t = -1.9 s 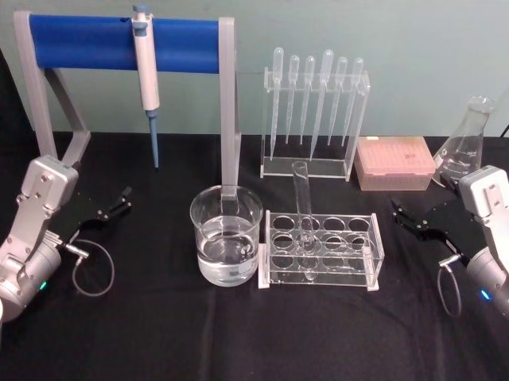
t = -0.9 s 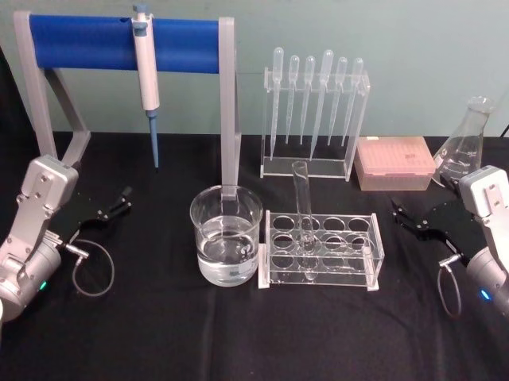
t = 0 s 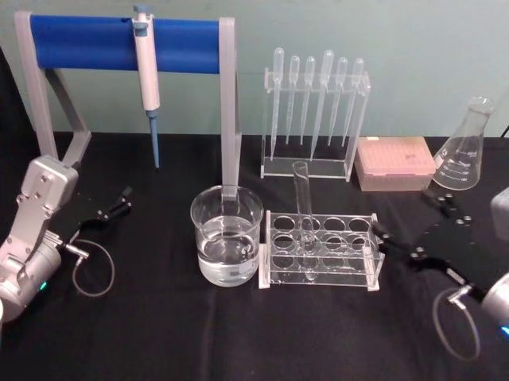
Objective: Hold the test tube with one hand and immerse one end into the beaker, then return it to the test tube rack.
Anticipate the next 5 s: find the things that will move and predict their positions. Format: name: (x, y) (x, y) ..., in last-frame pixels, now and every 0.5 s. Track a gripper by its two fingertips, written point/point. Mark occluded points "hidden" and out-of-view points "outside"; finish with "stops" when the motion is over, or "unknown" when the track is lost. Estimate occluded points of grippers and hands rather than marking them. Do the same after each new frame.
glass test tube: (305, 221) (305, 221) (305, 221) (307, 217) (313, 197) (320, 177) (324, 164) stops
robot's right gripper: (376, 229)/(421, 197) (295, 223)/(333, 187) (279, 210)/(315, 180) (287, 204)/(306, 189) (296, 193)/(305, 185) (314, 147)/(325, 140) (314, 142)/(326, 136) stops

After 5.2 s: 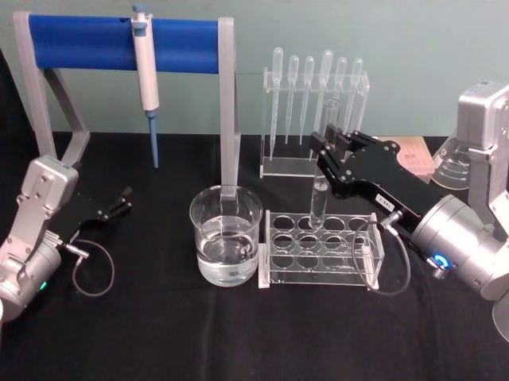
glass test tube: (324, 164) (324, 164) (324, 164) (323, 163) (320, 159) (265, 140) (232, 171) (228, 202) (227, 208) stops
robot's right gripper: (315, 142)/(326, 136) (315, 142)/(326, 136) (315, 142)/(326, 136) (315, 142)/(326, 136) (314, 142)/(325, 135) (257, 108)/(268, 101) (214, 145)/(224, 137) (216, 185)/(225, 178) stops

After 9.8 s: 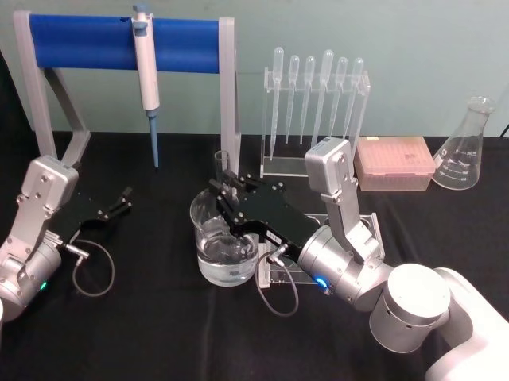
glass test tube: (227, 208) (227, 208) (227, 208) (227, 208) (227, 208) (227, 208) (227, 208) (227, 208) (227, 208) (227, 206) (227, 143)
robot's right gripper: (214, 188)/(224, 180) (214, 188)/(224, 180) (214, 188)/(224, 180) (214, 188)/(224, 180) (214, 188)/(224, 180) (214, 188)/(224, 180) (214, 188)/(224, 180) (214, 188)/(224, 180) (214, 188)/(224, 180) (214, 185)/(223, 177) (214, 121)/(226, 113)

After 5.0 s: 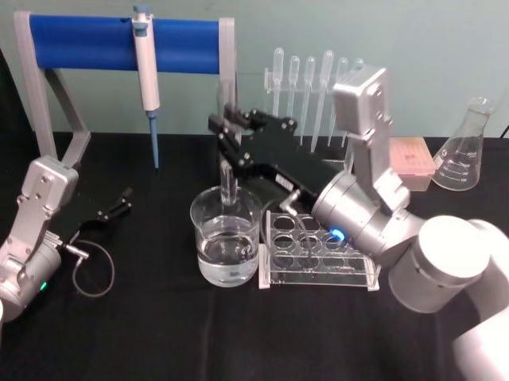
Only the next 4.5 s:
glass test tube: (227, 143) (280, 129) (315, 165) (314, 184) (313, 195) (306, 214) (303, 222) stops
robot's right gripper: (214, 121)/(226, 113) (278, 103)/(290, 96) (306, 148)/(317, 141) (305, 164)/(316, 157) (304, 174)/(315, 167) (293, 192)/(303, 185) (282, 202)/(298, 191) (309, 224)/(348, 200) (400, 212)/(451, 197) (409, 227)/(459, 216)

